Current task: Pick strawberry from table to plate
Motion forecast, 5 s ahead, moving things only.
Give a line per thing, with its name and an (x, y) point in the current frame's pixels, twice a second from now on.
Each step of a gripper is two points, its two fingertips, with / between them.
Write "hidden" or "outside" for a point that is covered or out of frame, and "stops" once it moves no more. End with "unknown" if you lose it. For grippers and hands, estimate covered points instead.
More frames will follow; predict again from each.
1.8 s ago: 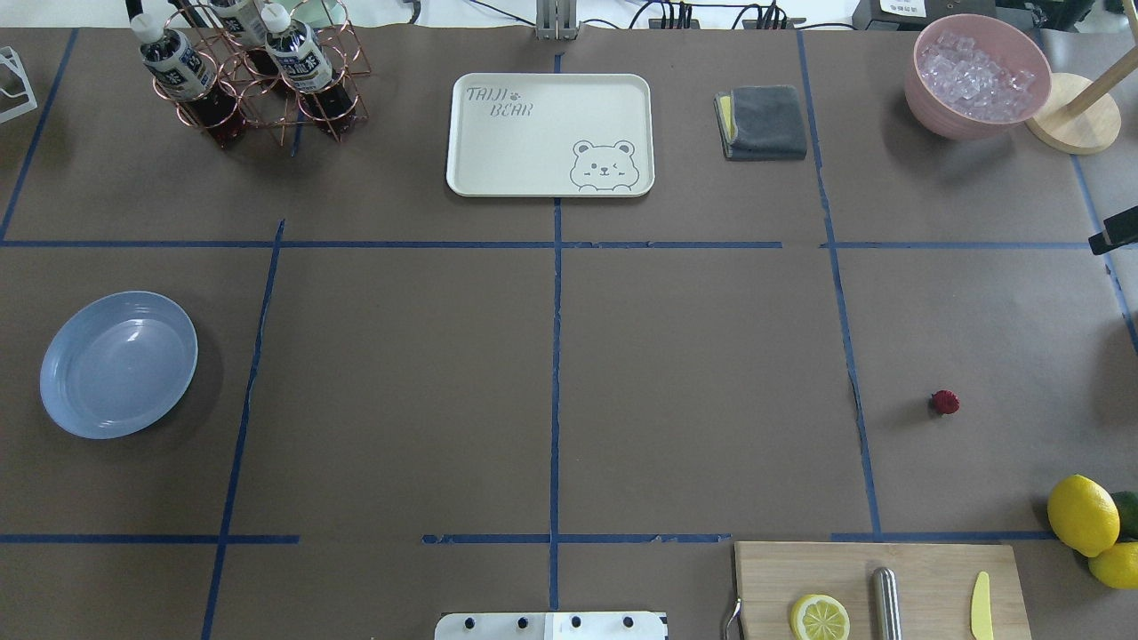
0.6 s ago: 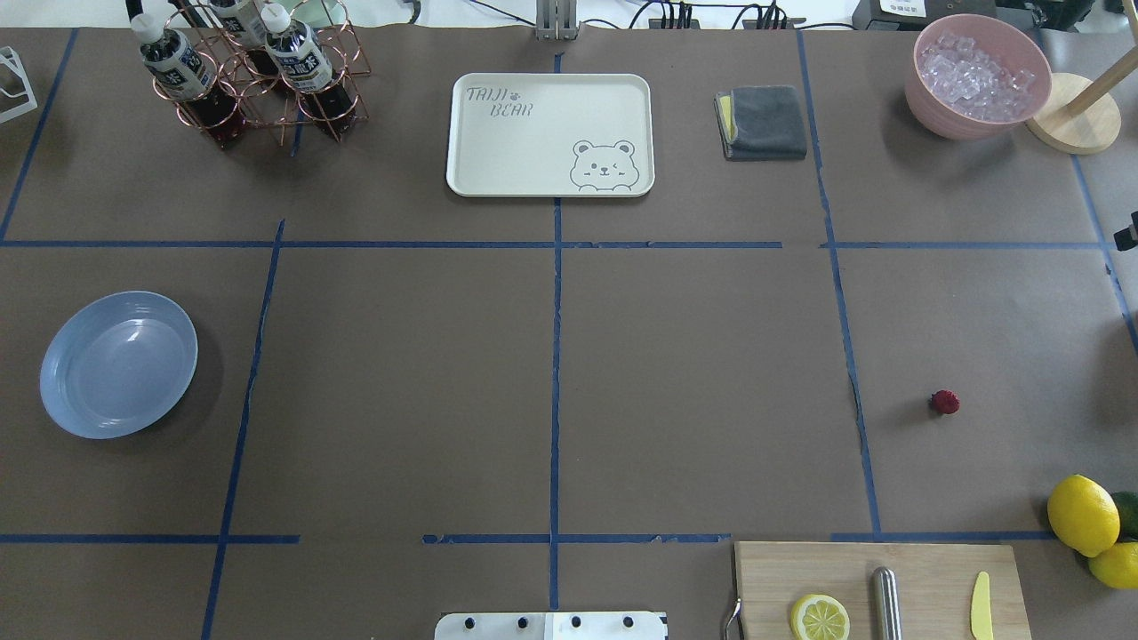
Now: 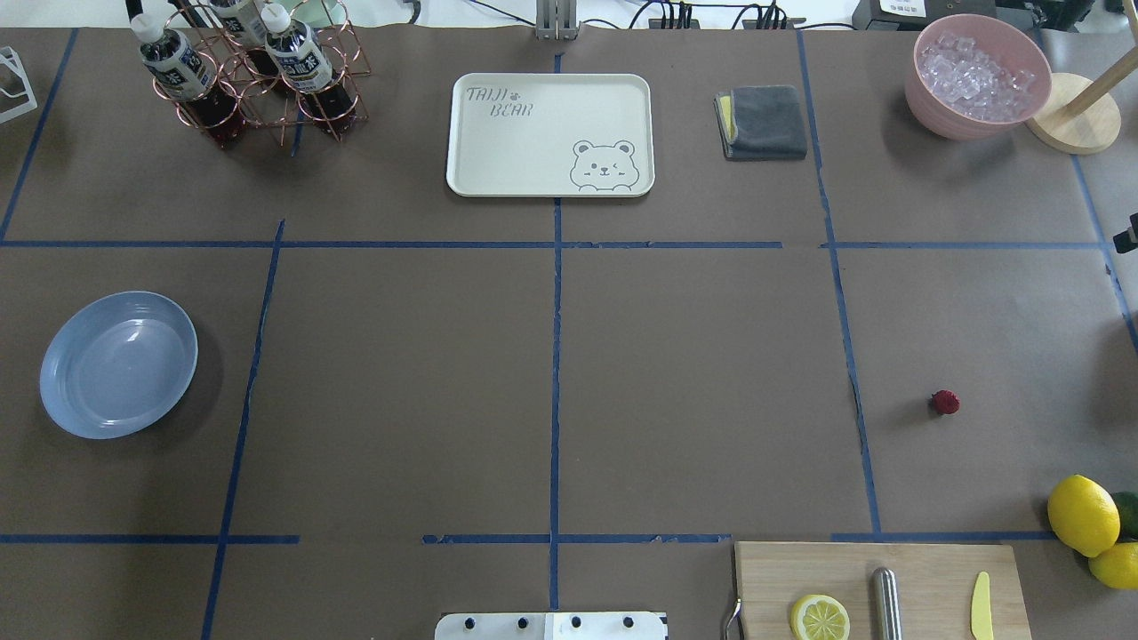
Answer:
blue plate: (119, 364) (119, 364) (119, 364) (119, 364) (125, 370) (141, 377) (205, 358) (338, 304) (528, 326) (557, 343) (560, 350)
robot's left gripper: outside outside (6, 338)/(58, 353) (29, 351)/(75, 365) (55, 357)/(79, 366) (86, 359)/(90, 361) (123, 350)/(125, 351) (266, 297)/(269, 296) (460, 337)/(463, 336) (491, 356)/(494, 355) (481, 351)/(500, 348)
robot's right gripper: (1120, 250)/outside (1116, 255)/outside (1115, 257)/outside (1115, 259)/outside (1114, 261)/outside (1114, 261)/outside (1113, 260)/outside (1098, 263)/outside (1075, 270)/(1131, 270) (1053, 277)/(1110, 277) (999, 298)/(1056, 298)

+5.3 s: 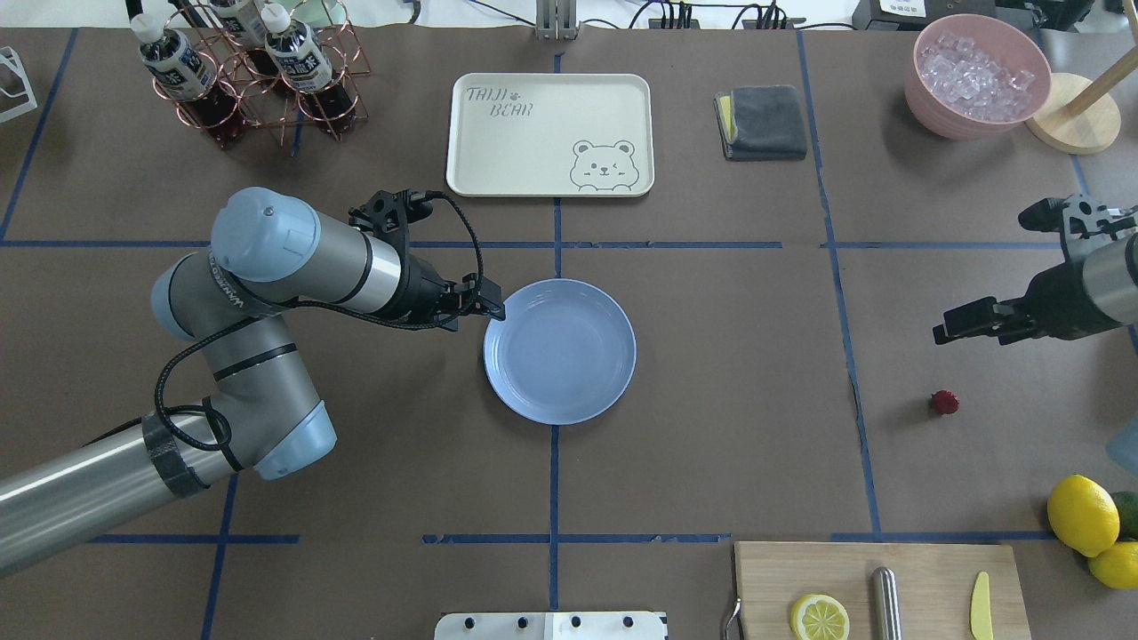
red strawberry: (944, 404) (944, 404) hidden hidden hidden hidden hidden hidden hidden hidden (560, 347)
robot's left gripper: (459, 325)/(503, 315) (455, 318)/(500, 307) (453, 318)/(500, 307) (453, 317)/(501, 307) (453, 296)/(500, 284) (371, 236)/(416, 225) (252, 213)/(295, 215) (212, 215)/(256, 220) stops
robot's right gripper: (935, 342)/(994, 342) (899, 391)/(962, 390) (906, 407)/(964, 406) (918, 403)/(943, 402) (864, 378)/(886, 380) (668, 365)/(691, 372) (521, 380)/(544, 389) (526, 362)/(548, 371) (539, 358)/(560, 367) (546, 348)/(567, 357) (536, 330)/(586, 351)

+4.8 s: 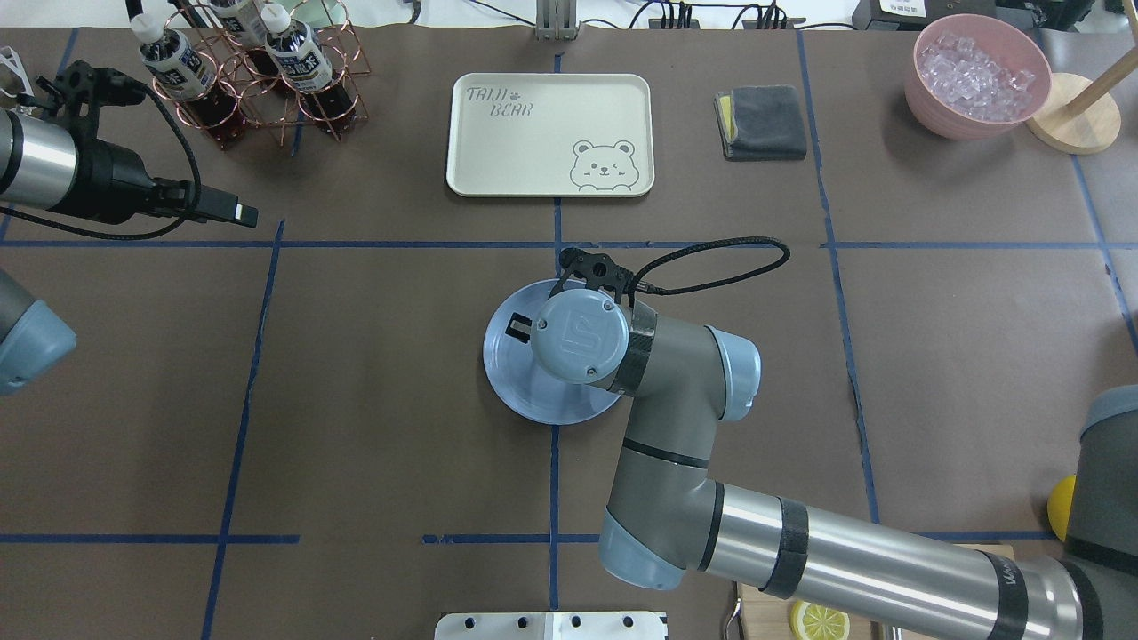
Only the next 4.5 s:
robot's left gripper: (211, 215)/(256, 220) (197, 215)/(243, 220) (50, 204)/(101, 224) outside outside outside outside outside outside outside
robot's right gripper: (545, 343)/(573, 355) (566, 296)/(628, 324) (806, 242)/(877, 260) (1055, 227)/(1125, 230) outside outside outside stops

